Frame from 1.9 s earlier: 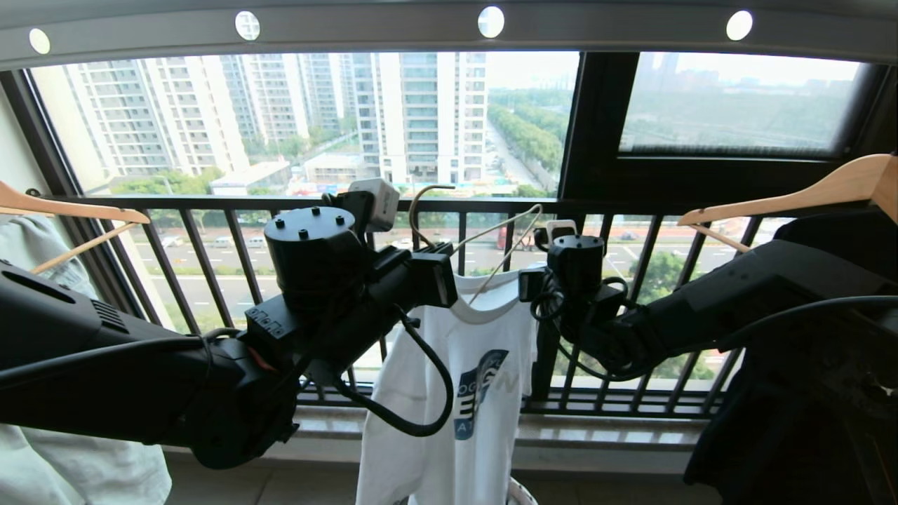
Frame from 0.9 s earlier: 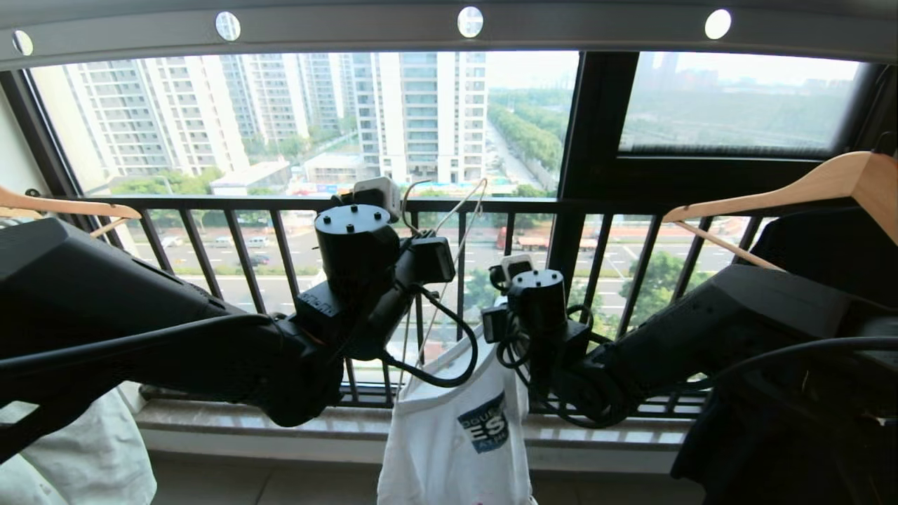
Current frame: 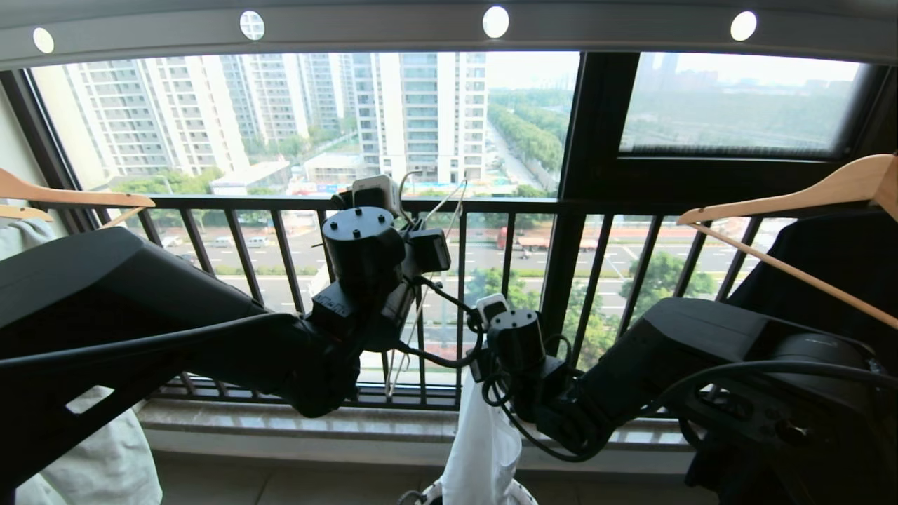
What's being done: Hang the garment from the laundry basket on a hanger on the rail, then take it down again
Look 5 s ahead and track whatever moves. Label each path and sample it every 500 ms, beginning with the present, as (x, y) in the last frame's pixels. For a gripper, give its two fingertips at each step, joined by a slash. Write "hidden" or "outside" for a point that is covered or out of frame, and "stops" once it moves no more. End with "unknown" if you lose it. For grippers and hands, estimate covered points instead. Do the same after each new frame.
white printed T-shirt: (481, 452) (479, 460) (481, 460) (479, 462) (481, 454) (485, 476) (486, 487) stops
beige wire hanger: (420, 276) (420, 293) (420, 296) (420, 296) (418, 295) (417, 289) (418, 289) (412, 308) (364, 320) (296, 325) (239, 318)
robot's left gripper: (403, 227)/(406, 226) (407, 246)/(410, 246) (408, 249)/(411, 249) (408, 250)/(411, 250) (406, 247)/(410, 247) (402, 239)/(406, 238) (400, 231)/(404, 231) (419, 265)/(423, 265) (380, 283)/(384, 283) (331, 281)/(335, 282) (232, 235)/(237, 236)
robot's right gripper: (476, 333)/(477, 333) (480, 350)/(481, 350) (473, 367)/(493, 358) (470, 398)/(506, 379) (480, 376)/(523, 357) (488, 410)/(522, 373) (487, 405)/(518, 367) (519, 402)/(535, 393) (538, 383)/(539, 383) (537, 377)/(538, 376) (541, 364)/(542, 363)

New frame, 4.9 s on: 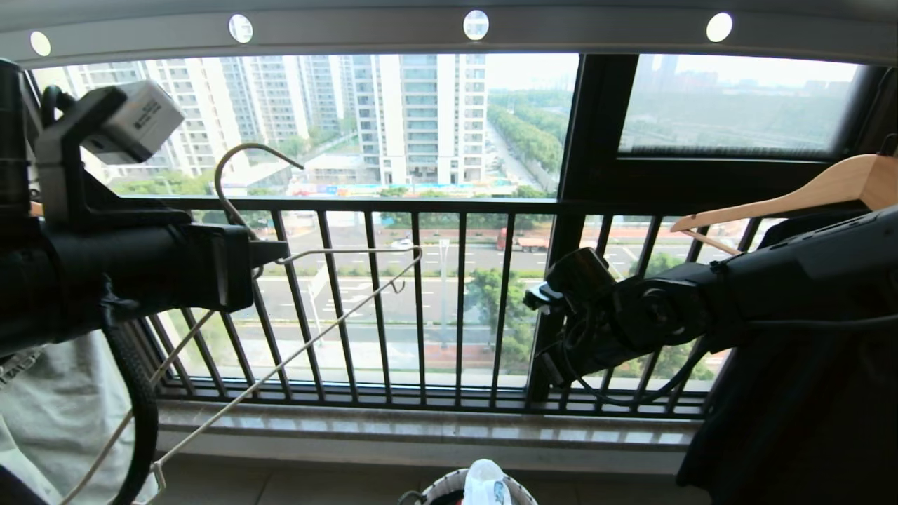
beige wire hanger: (246, 330) (221, 286) (196, 242) (187, 209) (207, 203) (219, 214) (233, 220) (236, 222) (236, 223) (249, 223) (243, 227)
robot's left gripper: (259, 256)/(263, 256) (167, 183)/(172, 183) (162, 120)/(168, 119) (198, 112)/(203, 111) (221, 122)/(226, 121) (232, 142)/(236, 141) (243, 156)/(248, 155) (242, 157)/(250, 157) (202, 144)/(260, 141) (113, 151)/(200, 145) (81, 251)/(85, 251)
robot's right gripper: (541, 365)/(542, 365) (539, 363)/(540, 362) (536, 368)/(537, 368) (534, 373)/(535, 372) (533, 377)/(534, 376) (533, 379)/(534, 378) (532, 380)/(533, 379) (532, 380)/(533, 380) (532, 380)/(533, 380) (533, 380)/(534, 380) (548, 396)/(549, 396)

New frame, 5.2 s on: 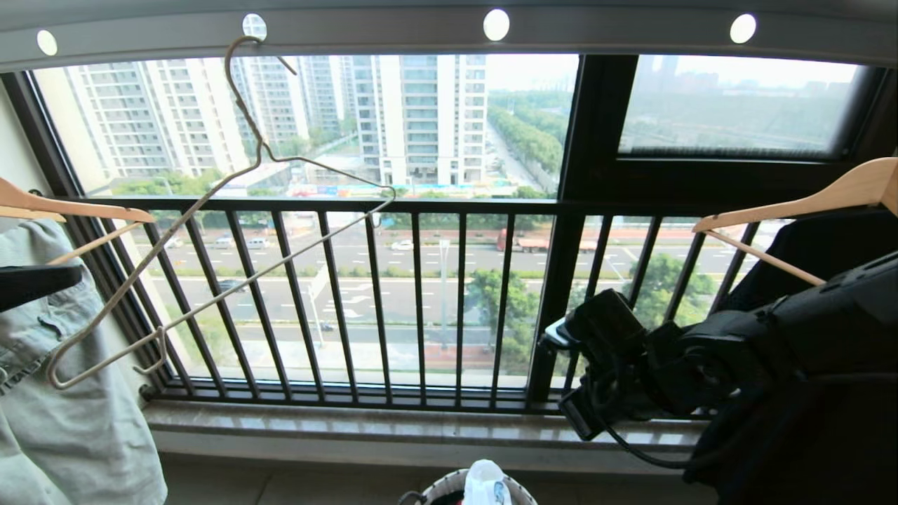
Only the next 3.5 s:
beige wire hanger: (229, 229) (255, 221) (219, 229) (257, 216) (240, 226) (263, 220) (239, 225) (257, 220)
robot's left gripper: (50, 284)/(54, 285) outside outside outside outside outside stops
robot's right gripper: (564, 403)/(565, 402) (656, 399)/(657, 398) outside outside outside outside outside outside

